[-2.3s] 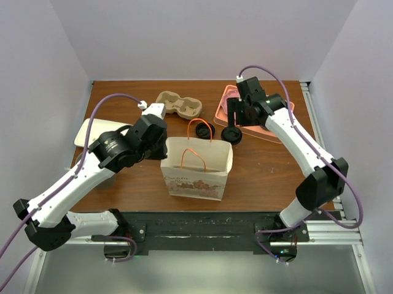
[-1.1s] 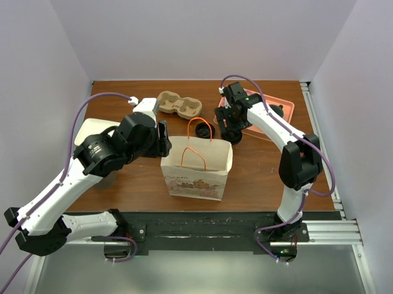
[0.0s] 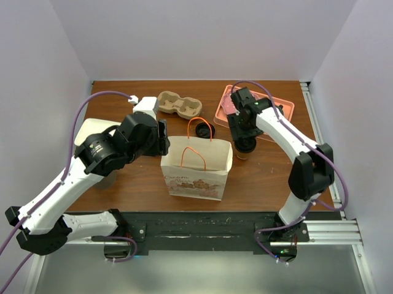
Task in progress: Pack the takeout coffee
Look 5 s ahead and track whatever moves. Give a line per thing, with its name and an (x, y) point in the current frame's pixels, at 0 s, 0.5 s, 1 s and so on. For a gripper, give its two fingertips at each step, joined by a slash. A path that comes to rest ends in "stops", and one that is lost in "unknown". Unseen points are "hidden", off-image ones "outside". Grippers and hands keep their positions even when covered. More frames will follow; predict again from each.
paper bag with orange handles: (196, 168) (196, 168) (196, 168) (196, 168) (197, 166) (197, 162) (198, 159) (200, 158) (199, 158) stops
brown coffee cup with black lid: (244, 147) (251, 163) (256, 173) (256, 173) (256, 168) (256, 158) (256, 145) (247, 129) (231, 124) (214, 131) (209, 146)
robot's left gripper: (154, 142)/(168, 143) (155, 142)/(170, 144) (158, 143)/(172, 145) (161, 146)/(174, 148) (158, 150)/(172, 153) (166, 153)/(167, 153) (177, 135)/(177, 135) (169, 152)/(172, 152) (160, 147)/(172, 147) (158, 145)/(170, 144) (157, 139)/(170, 138)
robot's right gripper: (238, 140)/(253, 137) (249, 160)/(265, 159) (248, 164)/(268, 164) (249, 164)/(268, 164) (249, 166)/(267, 166) (250, 160)/(267, 159) (251, 141)/(269, 140) (250, 121)/(268, 118) (243, 119)/(258, 110) (215, 137)/(228, 124) (214, 146)/(225, 130)

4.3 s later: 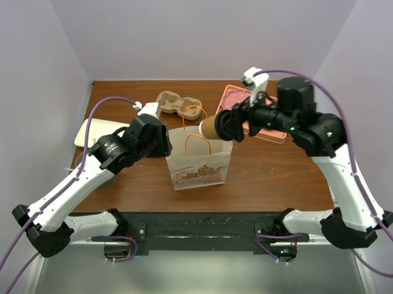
paper bag with orange handles: (199, 157) (198, 159) (197, 162) (197, 166) (200, 164) (203, 156) (203, 160) (204, 163) (206, 163) (206, 167) (204, 167)
brown coffee cup with black lid: (216, 127) (211, 141) (206, 155) (201, 167) hidden hidden hidden hidden hidden hidden hidden
cardboard cup carrier: hidden hidden hidden (196, 171) (198, 167) (200, 158) hidden hidden (203, 156) hidden hidden
robot's left gripper: (159, 147)/(170, 147) (157, 140)/(170, 139) (158, 135)/(171, 134) (167, 136)/(170, 136) (180, 152)/(180, 152) (179, 134)/(179, 134) (175, 147)/(182, 151) (176, 158)/(181, 161) (180, 158)/(180, 158) (176, 158)/(183, 162) (177, 169)/(177, 169)
robot's right gripper: (222, 128)/(235, 116) (215, 141)/(227, 126) (210, 158)/(219, 140) (205, 173)/(211, 153) (209, 169)/(215, 149) (205, 151)/(211, 133) (210, 169)/(213, 150) (212, 176)/(215, 157) (211, 171)/(213, 153) (214, 175)/(214, 157) (215, 176)/(215, 158)

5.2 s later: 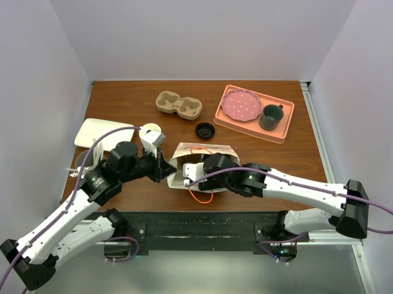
robot's right gripper: (213, 174)/(214, 156) (215, 174)/(215, 157) (214, 173)/(214, 156) (214, 172)/(213, 155) (214, 169)/(213, 153) (214, 166)/(215, 150) (216, 164)/(217, 148) (214, 166)/(215, 150) (213, 166)/(214, 150) (211, 164)/(213, 148) (210, 164)/(213, 146)

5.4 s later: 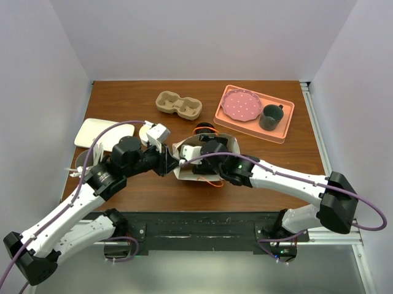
paper bag with orange handles: (206, 157) (206, 154) (207, 151) (208, 150) (209, 150) (210, 155) (212, 157) (214, 157) (215, 157) stops
robot's left gripper: (179, 160)/(181, 162) (180, 157)/(183, 159) (181, 160)/(183, 161) (181, 161)/(183, 162) (181, 160)/(184, 163) (179, 156)/(187, 160) (183, 159)/(187, 162) (186, 161)/(187, 161) stops
robot's right gripper: (209, 160)/(213, 139) (211, 152)/(216, 133) (211, 148)/(216, 136) (215, 148)/(217, 142) (212, 147)/(217, 137) (217, 157)/(224, 142) (220, 165)/(227, 147) (220, 163)/(226, 148) (220, 163)/(226, 149) (221, 156)/(223, 150) (217, 157)/(220, 148)

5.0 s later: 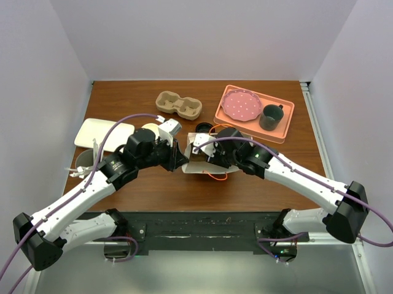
robot's left gripper: (188, 159)/(188, 160) (186, 157)/(192, 161) (187, 159)/(188, 159) (188, 159)/(188, 159) (187, 159)/(188, 159) (187, 159)/(188, 159) (187, 159)/(188, 159) (188, 162)/(188, 162) (187, 161)/(188, 162) (185, 160)/(188, 162) (180, 156)/(187, 159)
robot's right gripper: (218, 157)/(221, 147) (221, 158)/(227, 142) (222, 159)/(229, 141) (226, 158)/(231, 143) (228, 154)/(230, 147) (227, 151)/(228, 147) (221, 147)/(221, 147) (221, 158)/(225, 142) (217, 155)/(221, 140) (219, 148)/(219, 148) (221, 150)/(221, 150)

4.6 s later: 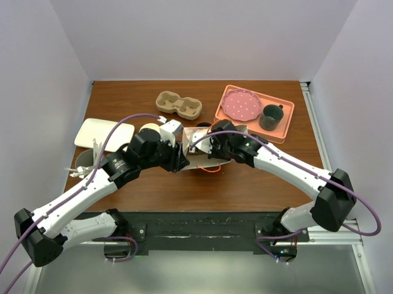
robot's left gripper: (183, 159)/(189, 162) (180, 156)/(186, 158) (186, 154)/(186, 154) (187, 154)/(187, 154) (188, 156)/(188, 156) (187, 159)/(187, 159) stops
robot's right gripper: (219, 149)/(219, 149) (222, 152)/(222, 150) (223, 155)/(223, 147) (223, 158)/(222, 142) (223, 156)/(222, 145) (222, 156)/(221, 146) (221, 155)/(219, 140) (221, 159)/(218, 143) (220, 157)/(217, 143) (222, 155)/(218, 140) (224, 156)/(219, 139)

